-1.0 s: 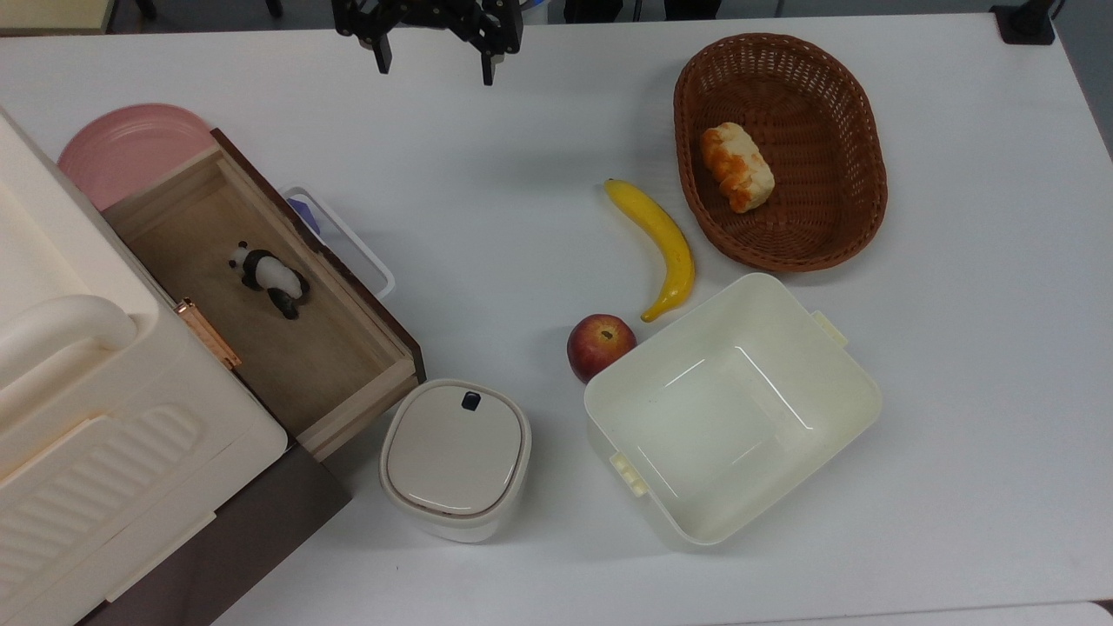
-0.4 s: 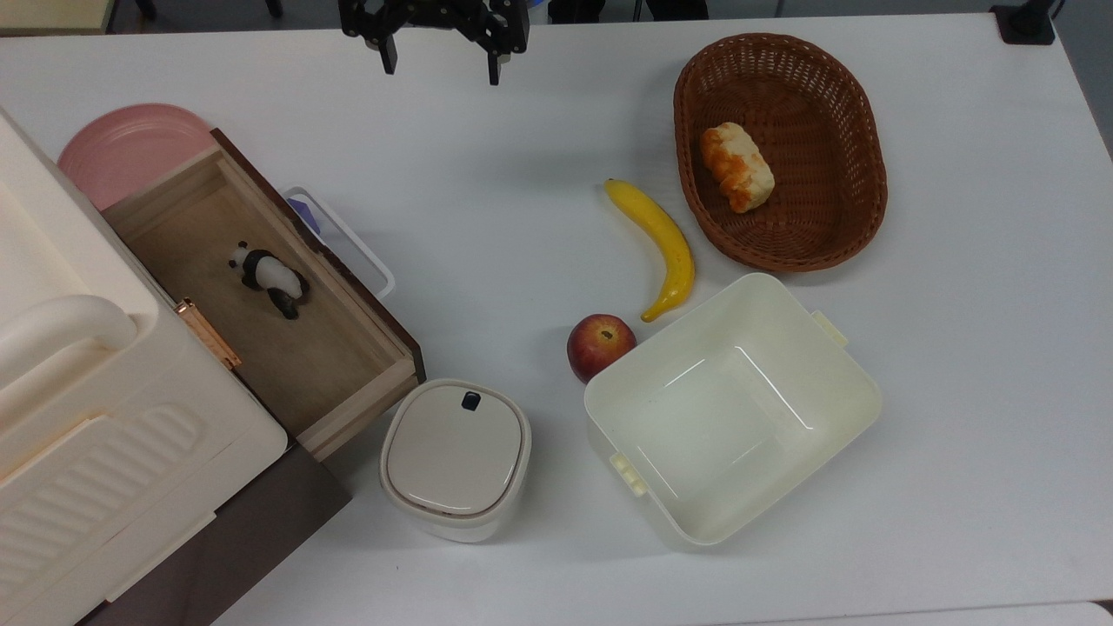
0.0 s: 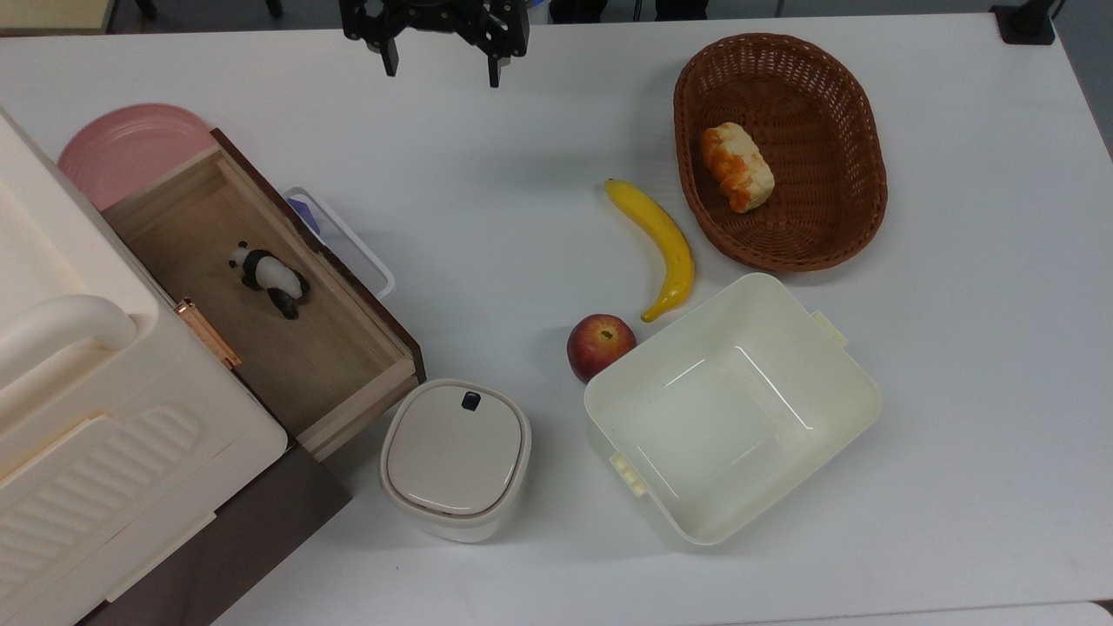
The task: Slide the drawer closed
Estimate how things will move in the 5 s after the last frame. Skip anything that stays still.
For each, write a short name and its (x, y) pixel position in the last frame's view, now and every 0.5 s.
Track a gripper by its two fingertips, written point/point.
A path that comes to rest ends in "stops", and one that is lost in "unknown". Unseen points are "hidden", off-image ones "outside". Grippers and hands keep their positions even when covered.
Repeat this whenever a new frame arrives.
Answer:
wooden drawer with white handle: (254, 296) (254, 296) (254, 296) (254, 296) (254, 296) (254, 296) (252, 296) (236, 307) (208, 326) (186, 340) (169, 351)
toy panda: (270, 277) (270, 277) (270, 277) (270, 277) (270, 277) (270, 277) (268, 277) (250, 287) (222, 307) (202, 317) hidden
gripper: (398, 69)/(493, 79) (453, 109)/(479, 113) (470, 159)/(471, 160) (424, 231)/(424, 231) (406, 244)/(407, 244) (382, 245)/(383, 245) (380, 249)/(380, 249) (364, 253)/(364, 253) (332, 279)/(332, 279) (301, 281)/(301, 281) (290, 292)/(291, 293)

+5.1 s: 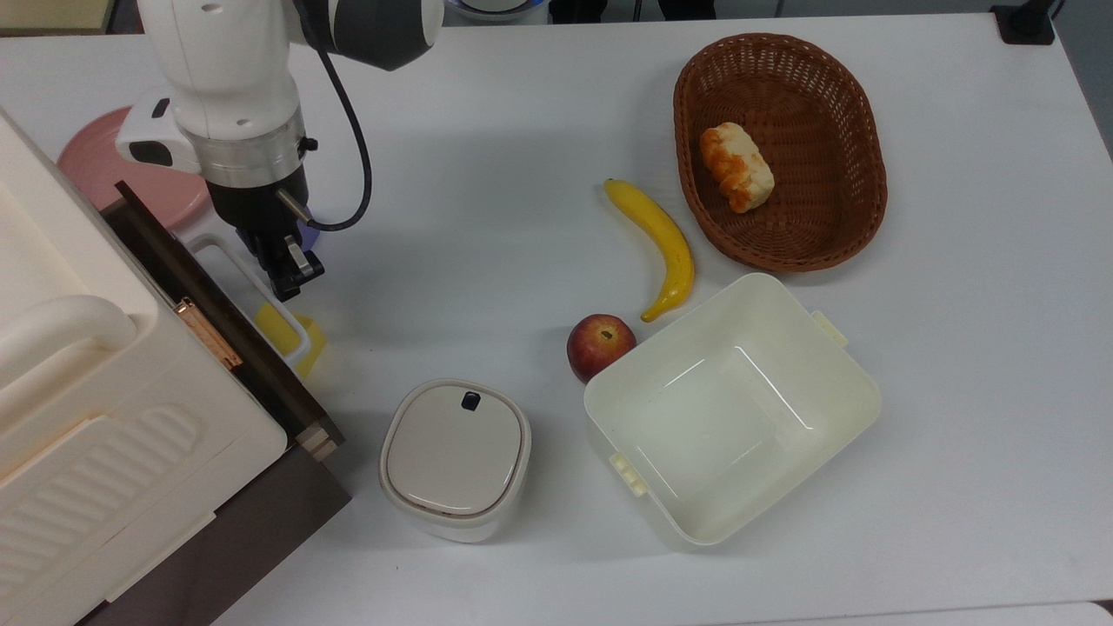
wooden drawer with white handle: (165, 353) (145, 366) (136, 372) stops
gripper: (288, 295)/(289, 296) (270, 312)/(270, 312) (256, 316)/(257, 317) (280, 324)/(280, 324) (373, 339)/(374, 339) (443, 251)/(444, 251) (435, 102)/(436, 102) (441, 95)/(458, 95) (424, 87)/(518, 84) (404, 60)/(500, 55) (403, 56)/(499, 52)

